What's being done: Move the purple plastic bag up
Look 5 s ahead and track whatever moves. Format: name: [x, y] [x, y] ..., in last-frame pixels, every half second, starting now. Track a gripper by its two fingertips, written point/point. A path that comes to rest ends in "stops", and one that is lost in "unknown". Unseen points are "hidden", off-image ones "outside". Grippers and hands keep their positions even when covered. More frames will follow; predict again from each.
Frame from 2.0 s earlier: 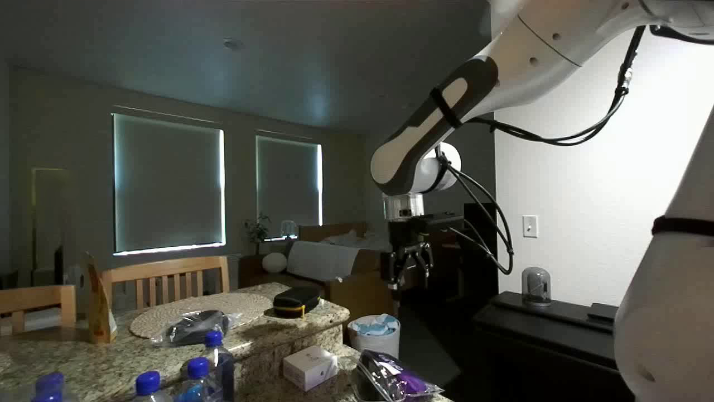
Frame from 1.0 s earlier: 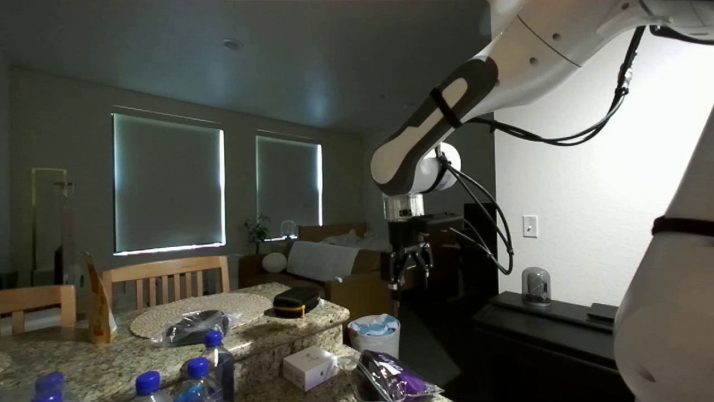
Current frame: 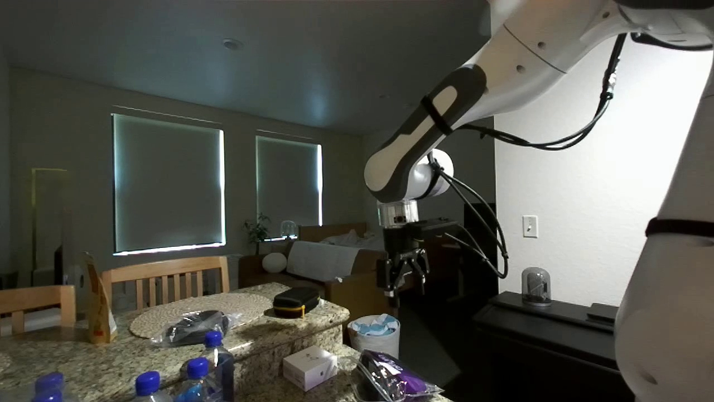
gripper: [420, 295]/[395, 307] [378, 320]/[354, 340] [383, 311]/[361, 335] [384, 350]/[362, 381] [379, 372]/outside [375, 361]/[348, 395] [379, 338]/[354, 368] [388, 336]/[365, 366] [401, 329]/[381, 361] [403, 346]/[385, 381] [404, 337]/[388, 372]

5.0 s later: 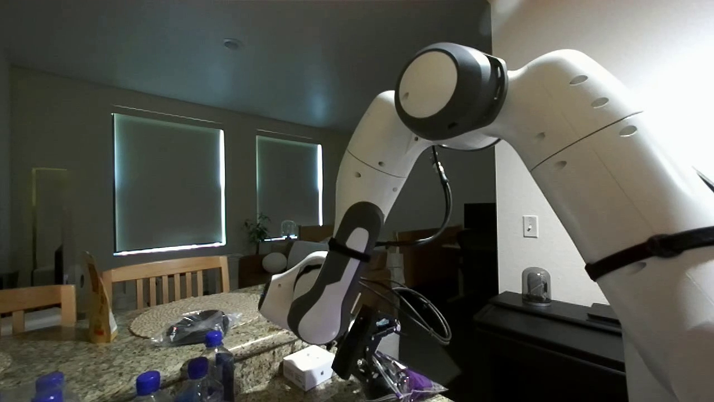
purple plastic bag: [399, 379] [402, 377] [402, 377] [402, 377] [396, 370] [394, 369] [396, 373] [396, 374] [396, 374] [393, 377] [357, 385]
gripper: [404, 337]/[388, 372] [407, 334]/[395, 363] [409, 347]/[405, 361] [407, 354]/[407, 356] [395, 337]/[394, 339] [380, 316]/[379, 319] [373, 314]/[373, 316] [391, 313]/[385, 330] [428, 322]/[410, 349] [436, 346]/[411, 369] [404, 366]/[374, 386]

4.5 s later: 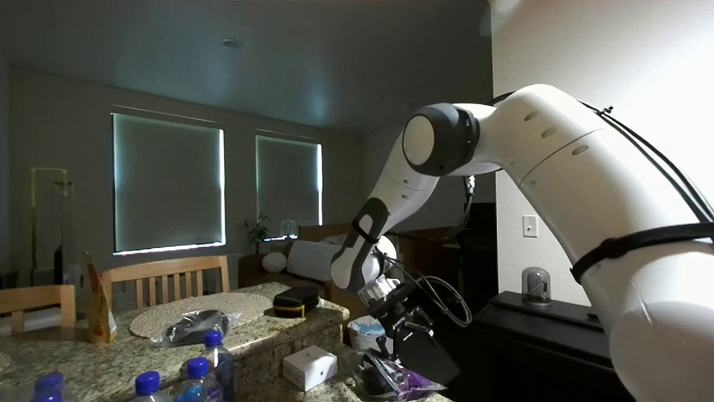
purple plastic bag: [393, 377] [354, 385] [316, 393] [314, 393] [314, 393] [314, 393] [314, 393] [314, 393] [314, 393] [319, 393] [327, 394]
gripper: [435, 347]/[410, 370] [400, 368]/[371, 388] [371, 375]/[340, 397] [341, 320]/[315, 341] [323, 334]/[305, 354] [308, 363]/[291, 383] [287, 379]/[268, 401] [279, 377]/outside [286, 358]/[264, 391] [312, 358]/[291, 393] [319, 370]/[306, 395]

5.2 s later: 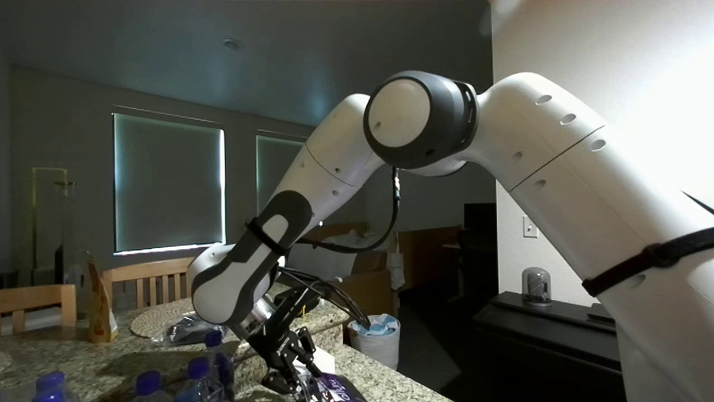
purple plastic bag: [329, 394] [330, 394] [326, 393] [318, 387] [309, 379] [302, 356] [295, 334] [286, 318] [262, 308] [237, 319] [241, 317]
gripper: [319, 375]/[310, 393] [318, 386]/[317, 388] [318, 388]/[317, 391] [309, 359]/[307, 362] [311, 347]/[309, 348] [304, 327]/[303, 328] [295, 304]/[294, 305] [285, 289]/[283, 290] [262, 276]/[261, 277] [237, 290]/[235, 291] [236, 277]/[234, 278]

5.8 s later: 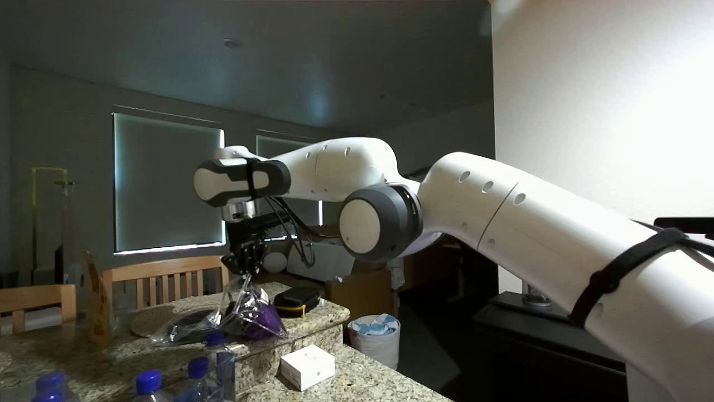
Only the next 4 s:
purple plastic bag: [248, 314] [240, 311] [233, 309] [232, 306] [232, 303] [241, 296] [248, 315] stops
gripper: [255, 283]/[249, 286] [260, 277]/[241, 286] [265, 267]/[236, 278] [269, 267]/[240, 275] [261, 273]/[231, 275] [260, 265]/[230, 262] [244, 285]/[211, 287] [244, 282]/[211, 287] [251, 274]/[219, 283]

